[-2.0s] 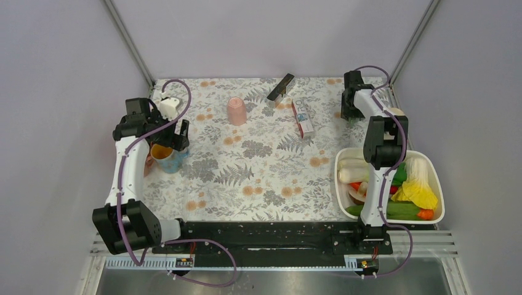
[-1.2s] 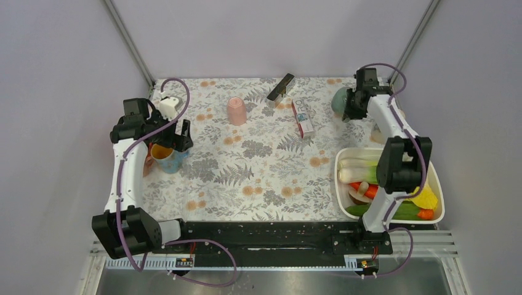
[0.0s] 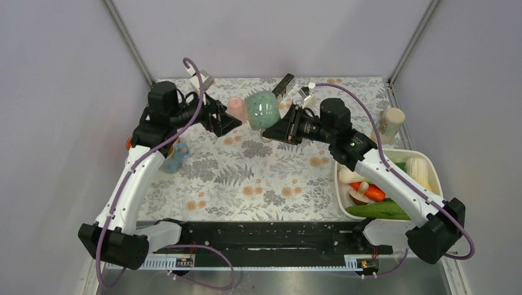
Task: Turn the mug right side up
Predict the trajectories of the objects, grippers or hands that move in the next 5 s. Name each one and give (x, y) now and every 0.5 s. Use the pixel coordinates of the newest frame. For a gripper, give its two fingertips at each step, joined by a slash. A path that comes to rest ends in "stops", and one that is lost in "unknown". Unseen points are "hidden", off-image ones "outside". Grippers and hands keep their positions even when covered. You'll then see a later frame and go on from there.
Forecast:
green mug: (262, 112) (255, 109) (250, 109) (224, 135) (181, 162) (138, 189) hidden hidden (137, 192) stops
robot's left gripper: (227, 108)/(242, 121) (240, 100)/(251, 108) (248, 107)/(249, 107) (212, 129)/(214, 130) (156, 173)/(159, 174) (126, 187)/(127, 189) (127, 185)/(128, 187) (125, 177)/(128, 186) (115, 165)/(123, 183) (131, 142)/(144, 163) (167, 140)/(180, 160)
robot's right gripper: (263, 133)/(265, 134) (256, 132)/(258, 133) (251, 131)/(252, 133) (256, 136)/(272, 139) (264, 142)/(283, 140) (267, 144)/(285, 140) (267, 143)/(286, 140) (267, 144)/(286, 140) (331, 108)/(356, 112) (392, 101)/(414, 112) (380, 111)/(400, 119)

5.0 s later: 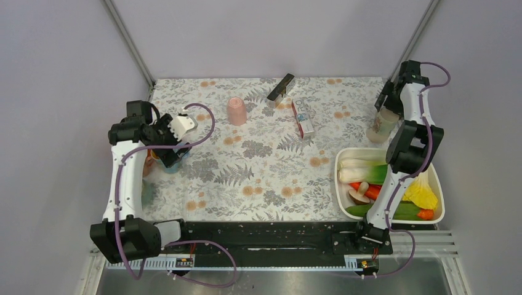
tall cream patterned mug: (383, 125) (346, 130) (342, 127) (346, 130) (341, 131) (314, 127) (295, 133) (286, 147) (281, 147) (267, 149) (209, 161)
robot's left gripper: (168, 140)/(181, 159) (171, 144)/(183, 162) (173, 145)/(185, 163) (174, 144)/(186, 163) (177, 142)/(190, 160) (197, 134)/(211, 148) (247, 129)/(257, 143) (271, 121)/(275, 139) (273, 140)/(274, 148) (263, 149)/(264, 150) (203, 173)/(204, 174)
robot's right gripper: (379, 111)/(398, 119) (338, 120)/(359, 121) (330, 112)/(350, 107) (336, 126)/(339, 124) (330, 113)/(334, 112) (317, 112)/(321, 111) (301, 117)/(305, 117) (290, 135)/(293, 134) (284, 133)/(287, 132) (279, 133)/(292, 126) (285, 133)/(301, 126)

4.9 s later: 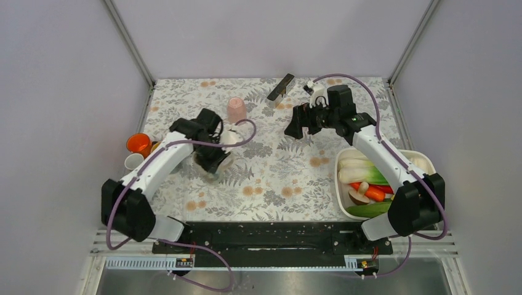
tall cream patterned mug: (212, 161) (189, 167) (170, 171) (163, 177) (160, 175) (159, 174) (159, 174) hidden (159, 174) (159, 174) hidden
pink mug: (237, 111) (237, 111) (237, 111) (237, 111) (237, 111) (237, 111) (235, 121) (228, 142) (224, 152) (221, 152) (231, 144)
robot's left gripper: (213, 170)/(214, 171) (177, 178)/(179, 179) (171, 180)/(172, 181) (164, 164)/(176, 175) (197, 102)/(215, 118) (229, 93)/(247, 100) (231, 106)/(245, 112) (225, 135)/(234, 147) (235, 127)/(244, 142) (230, 142)/(234, 148) (239, 140)/(240, 142)
robot's right gripper: (285, 132)/(301, 124) (286, 135)/(303, 127) (287, 135)/(303, 127) (282, 120)/(300, 114) (283, 113)/(304, 111) (296, 128)/(318, 124) (296, 132)/(318, 128) (299, 136)/(321, 131) (300, 136)/(322, 131) (300, 137)/(322, 132) (296, 138)/(317, 133)

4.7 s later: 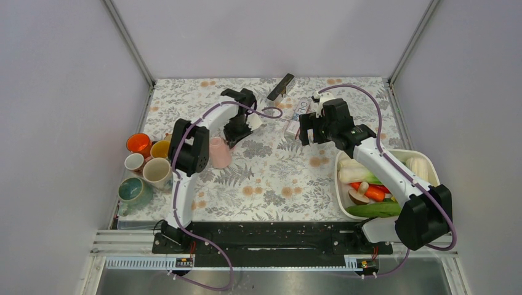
pink mug: (219, 152) (242, 136) (255, 133) (264, 133) (275, 141) (271, 130) (268, 116) (269, 105) (261, 108) (233, 124) (207, 156)
robot's left gripper: (230, 146)/(231, 148) (252, 122)/(253, 124) (266, 113)/(267, 114) (267, 117)/(272, 119) (234, 94)/(254, 104) (253, 126)/(267, 150) (257, 115)/(272, 138) (263, 109)/(270, 117) (259, 109)/(260, 110) (232, 119)/(233, 120) (199, 151)/(200, 152)
robot's right gripper: (300, 137)/(322, 132) (285, 144)/(303, 138) (263, 159)/(273, 140) (260, 143)/(261, 142) (273, 141)/(274, 142) (271, 122)/(271, 124) (270, 118)/(270, 120) (275, 106)/(274, 107) (277, 113)/(271, 121) (274, 124)/(270, 135) (270, 138)/(279, 145)

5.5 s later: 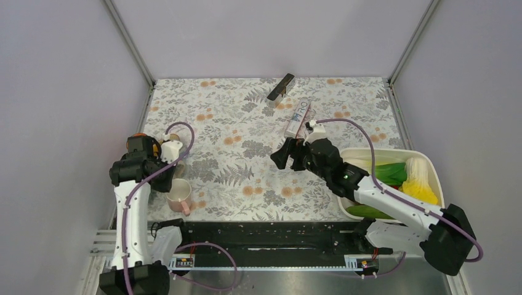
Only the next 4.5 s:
tall cream patterned mug: (162, 170) (162, 170) (159, 169) (155, 167) (155, 167) (155, 167) (155, 167) (157, 169) hidden (152, 168)
pink mug: (179, 196) (170, 197) (164, 196) (160, 194) (159, 195) (159, 196) stops
robot's left gripper: (169, 186)/(170, 187) (156, 192)/(157, 192) (151, 195)/(152, 195) (146, 192)/(148, 191) (145, 193)/(146, 193) (145, 194)/(146, 194) (145, 199)/(151, 199) (131, 182)/(148, 182) (189, 136)/(209, 150) (196, 138)/(218, 146)
robot's right gripper: (272, 155)/(291, 154) (282, 158)/(302, 152) (283, 157)/(303, 151) (282, 155)/(303, 149) (283, 156)/(303, 150) (284, 156)/(305, 149) (284, 156)/(305, 150) (285, 156)/(306, 150) (327, 142)/(351, 144) (338, 148)/(363, 151)

